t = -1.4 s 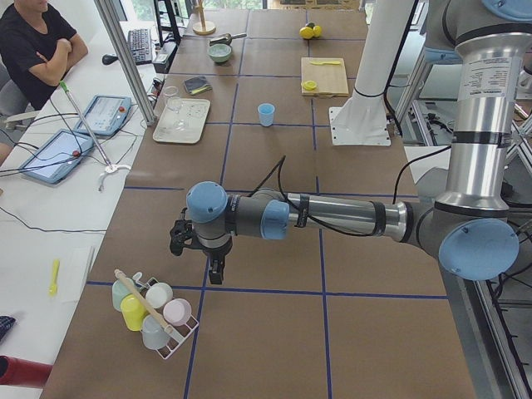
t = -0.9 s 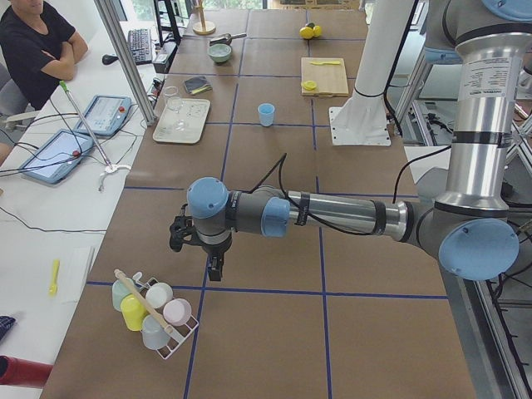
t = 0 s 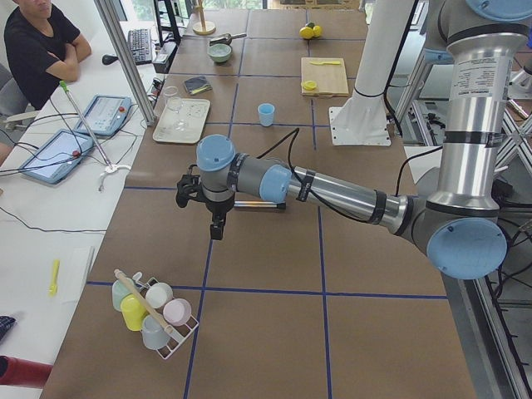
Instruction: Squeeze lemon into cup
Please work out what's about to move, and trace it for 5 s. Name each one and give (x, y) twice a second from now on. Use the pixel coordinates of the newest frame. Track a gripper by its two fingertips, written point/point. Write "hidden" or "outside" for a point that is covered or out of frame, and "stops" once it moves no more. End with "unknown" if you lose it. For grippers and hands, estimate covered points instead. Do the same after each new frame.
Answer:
robot's left gripper: (220, 236)/(225, 210) (224, 218)/(228, 193) (227, 196)/(230, 173) (226, 190)/(229, 167) stops
robot's right gripper: (261, 2)/outside (262, 11)/(263, 6) (269, 26)/(269, 21) (281, 52)/(281, 46) (299, 73)/(298, 65) (307, 84)/(305, 75) (307, 90)/(305, 80) (308, 90)/(306, 79) (311, 91)/(309, 81) stops

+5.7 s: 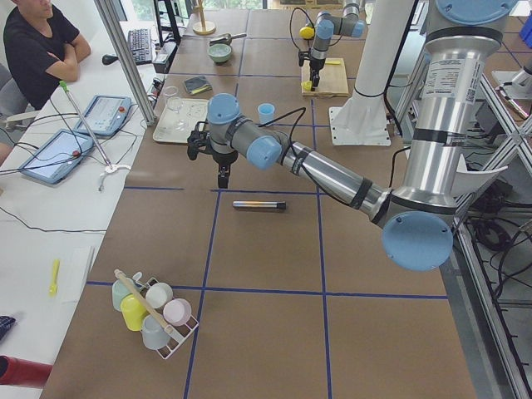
yellow lemon slice: (310, 84) (310, 82) (311, 80) (310, 77) (302, 69) (291, 69) (275, 80) (264, 92) (263, 98) (262, 101) hidden
robot's right gripper: (313, 92)/(311, 84) (312, 91)/(311, 85) (312, 89)/(311, 85) (313, 83)/(312, 79) (307, 72)/(306, 69) (292, 74)/(292, 71) (274, 89)/(275, 85) (265, 100)/(267, 96) (262, 108)/(264, 103) (264, 110)/(266, 103) (264, 107)/(267, 97)

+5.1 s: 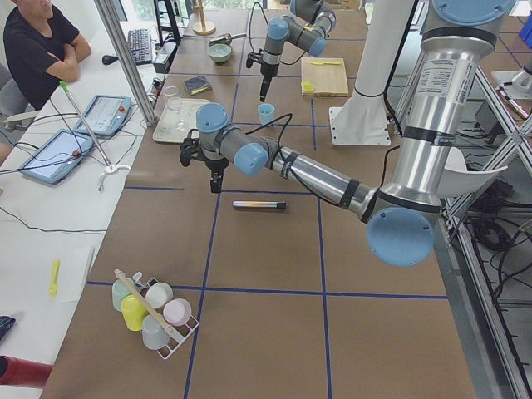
metal muddler with black tip: (259, 204) (259, 204) (259, 204) (259, 204) (259, 204) (259, 204) (259, 203) (260, 200) (260, 196) (250, 158) (240, 120)
robot's left gripper: (218, 192)/(222, 169) (232, 183)/(235, 162) (238, 187)/(242, 169) (245, 205)/(250, 187) (250, 217)/(255, 199) (251, 217)/(256, 200) (253, 214)/(257, 198) (256, 208)/(257, 203) (256, 200)/(258, 195) (242, 165)/(245, 160) (233, 122)/(236, 118)
robot's right gripper: (263, 103)/(266, 93) (257, 75)/(258, 66) (255, 47)/(255, 39) (258, 24)/(257, 17) (258, 16)/(257, 10) (257, 13)/(256, 8) stops

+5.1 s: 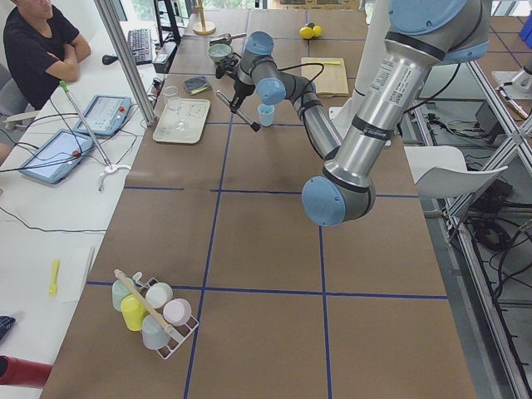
metal muddler with black tip: (238, 111) (249, 101) (261, 92) (267, 84) (268, 79) (265, 81) (262, 82) (261, 86) (260, 90) (260, 94) (260, 98)
robot's left gripper: (233, 113)/(236, 109) (238, 87)/(241, 82) (257, 89)/(260, 83) (264, 85)/(266, 80) (264, 80)/(267, 76) (262, 81)/(265, 77) (258, 83)/(261, 79) (256, 87)/(259, 83) (256, 91)/(258, 87) (256, 94)/(259, 91) (256, 98)/(259, 95)

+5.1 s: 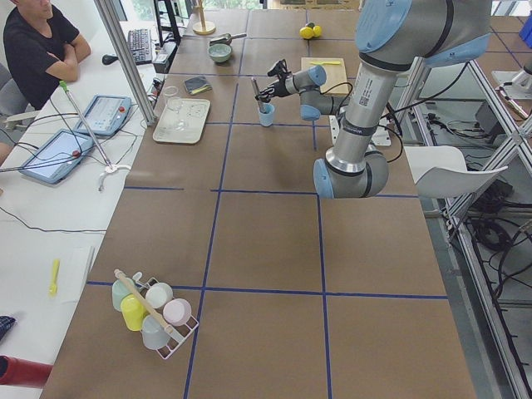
metal muddler with black tip: (260, 99) (261, 99) (253, 88) (244, 83) (235, 111) (240, 140) (248, 167) (255, 193) (252, 208) (251, 215) (250, 219)
robot's left gripper: (256, 99)/(259, 96) (257, 100)/(260, 97) (251, 86)/(254, 82) (239, 82)/(243, 78) (229, 112)/(233, 107) (234, 143)/(236, 139) (242, 170)/(244, 166) (251, 197)/(253, 191) (248, 214)/(249, 208) (245, 218)/(246, 213) (245, 223)/(246, 213)
robot's right gripper: (262, 6)/(263, 0) (262, 5)/outside (261, 3)/outside (261, 2)/outside (261, 3)/outside (266, 5)/outside stops

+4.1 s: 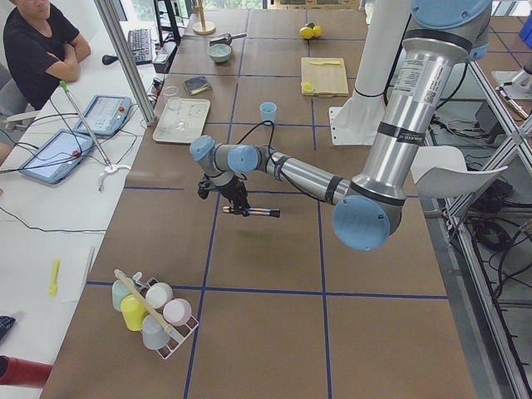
metal muddler with black tip: (251, 211) (250, 216) (250, 220) (249, 223) (249, 223) hidden hidden hidden hidden hidden hidden
robot's left gripper: (247, 216)/(248, 210) (245, 219)/(246, 213) (244, 225)/(247, 211) (238, 219)/(242, 200) (210, 208)/(217, 187) (208, 250)/(218, 224) (219, 286)/(227, 257) stops

